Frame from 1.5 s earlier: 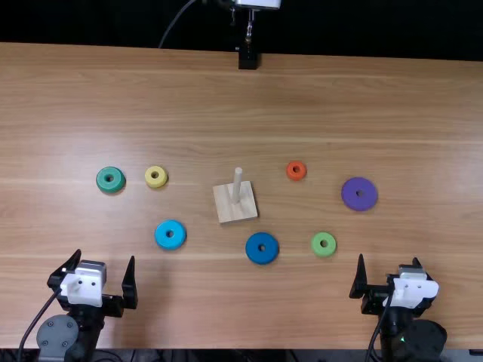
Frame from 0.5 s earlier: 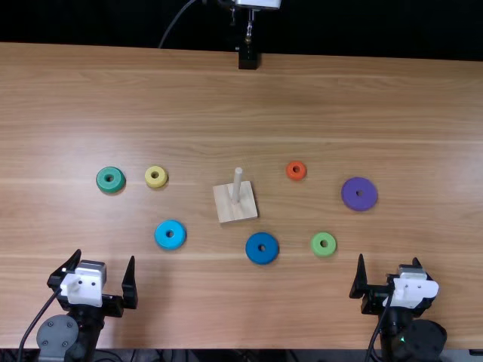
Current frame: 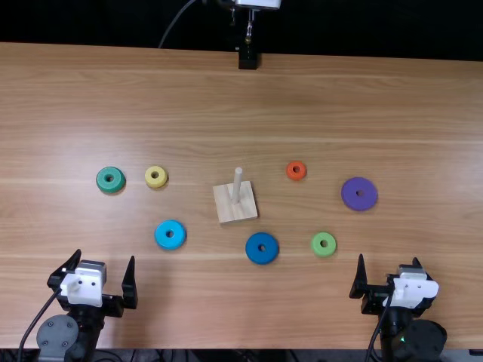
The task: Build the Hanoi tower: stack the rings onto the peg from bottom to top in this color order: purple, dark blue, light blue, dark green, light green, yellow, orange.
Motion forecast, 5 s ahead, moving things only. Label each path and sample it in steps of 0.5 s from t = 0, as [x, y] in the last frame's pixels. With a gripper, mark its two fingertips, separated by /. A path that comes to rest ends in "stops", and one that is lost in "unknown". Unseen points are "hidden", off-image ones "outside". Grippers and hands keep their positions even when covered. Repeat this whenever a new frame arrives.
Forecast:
robot's right gripper: [362, 254]/[413, 257] [368, 246]/[422, 249] [394, 194]/[456, 197] [365, 175]/[416, 181] [345, 183]/[390, 190] [347, 183]/[389, 192] [343, 188]/[384, 197] [343, 181]/[383, 190] stops

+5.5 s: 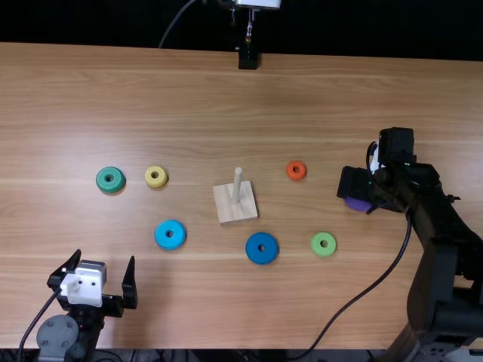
purple ring: [360, 195] [349, 198] [338, 202] [326, 203] [286, 177] [268, 173] [254, 172] [240, 172] [238, 174] [236, 176] [235, 188]
robot's right gripper: [341, 185]/[381, 193] [344, 186]/[378, 193] [335, 183]/[371, 187] [299, 201]/[338, 192] [257, 179]/[297, 162] [227, 170]/[266, 152] [214, 171]/[252, 155] [213, 173]/[251, 156] [212, 173]/[250, 157] [211, 177]/[248, 161] [211, 182]/[247, 167]

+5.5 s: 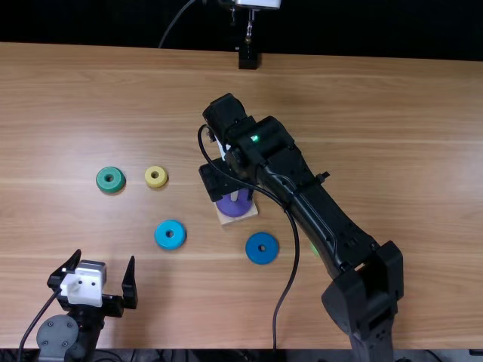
robot's right gripper: [209, 186]/[249, 170] [202, 172]/[246, 154] [215, 158]/[266, 138] [260, 212]/[312, 199] [253, 256]/[300, 239] [239, 254]/[285, 242] [231, 250]/[274, 238] [231, 253]/[274, 241] [233, 255]/[275, 246] [236, 253]/[278, 245] [231, 245]/[273, 238]

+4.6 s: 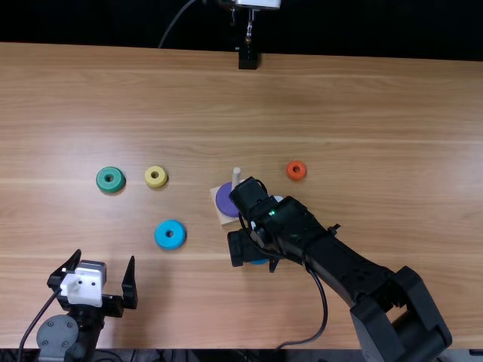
robot's right gripper: [236, 253]/[278, 245] [230, 243]/[272, 236] [231, 245]/[273, 238] [233, 248]/[275, 241] [243, 248]/[274, 242] [245, 236]/[278, 230] [251, 218]/[288, 204] [225, 191]/[261, 175] [209, 183]/[243, 167] [203, 175]/[238, 159] [217, 165]/[251, 149]

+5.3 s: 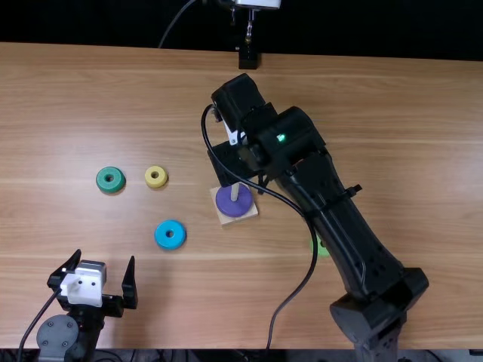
dark blue ring: hidden [239, 173] [239, 173] [237, 169] [237, 169] [236, 172] [236, 177] [234, 192] stops
robot's right gripper: [219, 165]/[253, 150] [222, 175]/[255, 160] [221, 174]/[254, 159] [218, 168]/[252, 153] [218, 168]/[251, 152] [215, 173]/[248, 157] [216, 180]/[250, 163] [214, 185]/[255, 165] [227, 164]/[275, 145] [318, 140]/[373, 135] [394, 191]/[451, 201]

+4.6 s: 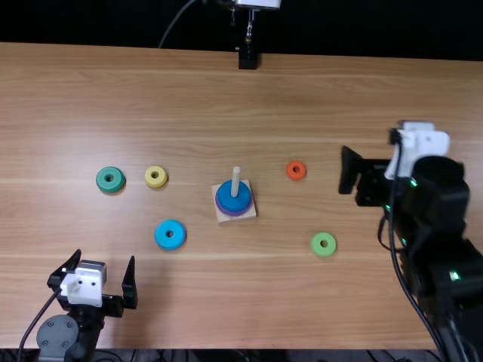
robot's left gripper: [84, 252]/[134, 258] [84, 252]/[134, 258] [84, 252]/[134, 258] [84, 252]/[134, 258] [84, 252]/[134, 258] [84, 252]/[134, 258] [84, 252]/[134, 258] [82, 247]/[133, 254] [64, 208]/[123, 216] [83, 208]/[136, 214] [141, 209]/[186, 224]
robot's right gripper: [340, 146]/[396, 145] [393, 204]/[451, 213] [372, 239]/[427, 242] [355, 250]/[404, 251] stops

